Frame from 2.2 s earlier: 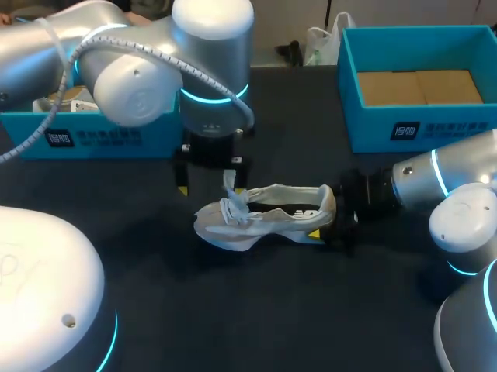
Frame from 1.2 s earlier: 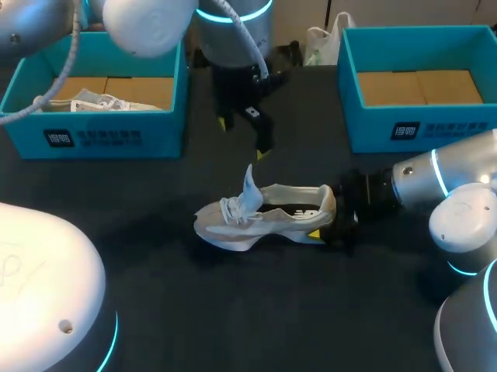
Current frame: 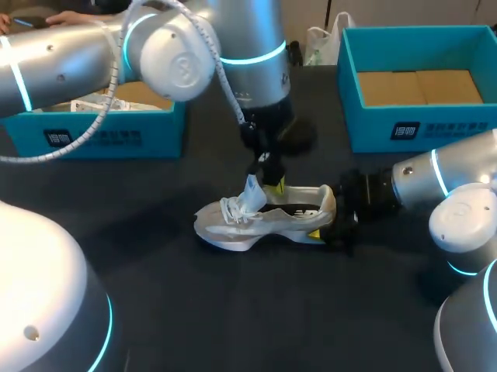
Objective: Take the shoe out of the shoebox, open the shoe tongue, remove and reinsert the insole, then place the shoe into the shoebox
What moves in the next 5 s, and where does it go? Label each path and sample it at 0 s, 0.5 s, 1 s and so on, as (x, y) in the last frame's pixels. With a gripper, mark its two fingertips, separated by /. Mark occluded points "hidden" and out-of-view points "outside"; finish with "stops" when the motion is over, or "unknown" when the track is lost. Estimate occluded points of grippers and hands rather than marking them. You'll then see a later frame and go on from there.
robot's left gripper: (277, 193)/(277, 193) (289, 196)/(289, 197) (291, 196)/(290, 196) (291, 200)/(291, 200) (296, 209)/(296, 209) (292, 216)/(292, 216) (291, 223)/(291, 223) (290, 222)/(287, 229) (293, 219)/(286, 231) (293, 215)/(285, 231) (290, 216)/(286, 224)

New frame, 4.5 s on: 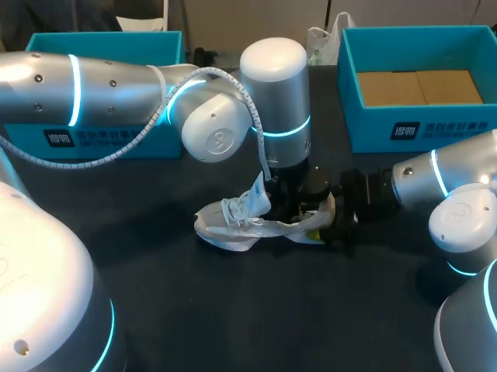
blue and black insole: (270, 216) (270, 216) (270, 215) (268, 212) (266, 208) (273, 205) (281, 202) (284, 202) (284, 202) (288, 196) (296, 187)
robot's left gripper: (293, 215)/(285, 231) (290, 216)/(286, 224) (283, 217)/(283, 218) (276, 208)/(276, 209) (271, 196)/(270, 197) (279, 192)/(279, 193) (296, 192)/(296, 193) (311, 183)/(301, 203) (311, 179)/(302, 204) (311, 190)/(307, 203) (313, 187)/(312, 189)

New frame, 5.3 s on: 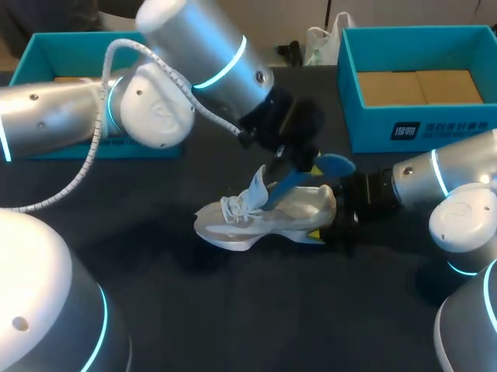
blue and black insole: (300, 181) (321, 155) (330, 132) (331, 123) (330, 122) (326, 124) (321, 129) (323, 117) (322, 113) (307, 125) (296, 137)
robot's left gripper: (321, 170)/(320, 172) (346, 137)/(345, 139) (354, 116)/(354, 118) (347, 105)/(346, 107) (347, 98)/(347, 100) (337, 93)/(337, 94) (331, 98)/(331, 98) (342, 74)/(342, 74) (340, 78)/(340, 78) (317, 86)/(316, 86) (306, 96)/(306, 96)

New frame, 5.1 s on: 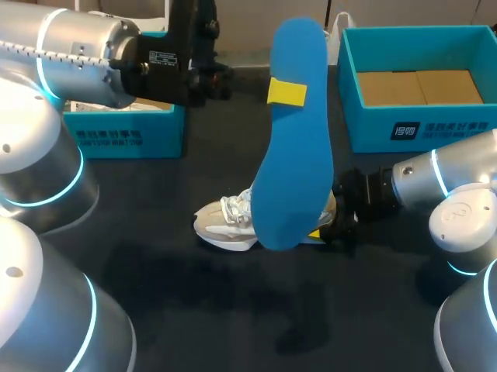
robot's right gripper: (308, 236)/(308, 207) (308, 237)/(309, 206) (309, 237)/(309, 205) (314, 234)/(314, 203) (314, 234)/(314, 203) (326, 227)/(326, 195) (341, 224)/(339, 193) (344, 213)/(342, 179) (351, 205)/(349, 171) (352, 203)/(350, 169) (345, 193)/(341, 161)

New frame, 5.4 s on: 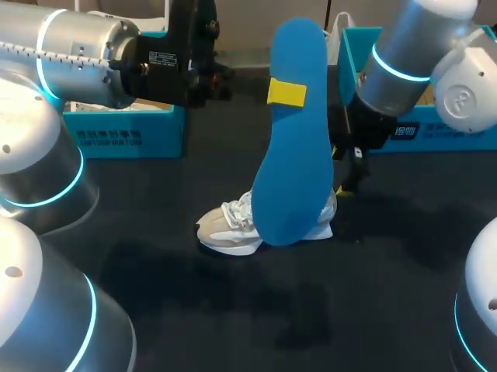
white and beige sneaker: (268, 219) (268, 219) (268, 219) (268, 219) (268, 219) (268, 219) (267, 216) (263, 206) (252, 198) (253, 198) (255, 195)
robot's right gripper: (341, 194)/(336, 162) (331, 202)/(325, 168) (321, 204)/(316, 171) (316, 203)/(313, 170) (304, 203)/(298, 171) (293, 206)/(289, 184) (287, 201)/(287, 200) (291, 198)/(291, 197) (279, 202)/(280, 201) (281, 204)/(282, 203) (278, 212)/(279, 212)

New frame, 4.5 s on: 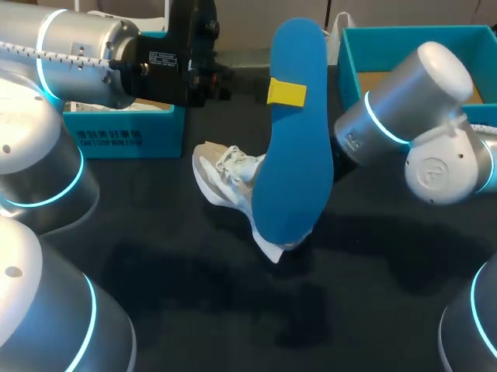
white and beige sneaker: (253, 198) (255, 195) (255, 206) (258, 211) (261, 215) (264, 218) stops
robot's right gripper: (281, 204)/(282, 203) (278, 212)/(279, 212) (274, 227)/(275, 227) (278, 234)/(280, 234) (283, 234)/(285, 234) (264, 227)/(290, 234) (277, 217)/(305, 229) (273, 207)/(298, 221) (288, 170)/(303, 189) (318, 140)/(322, 165) (321, 149)/(323, 173)

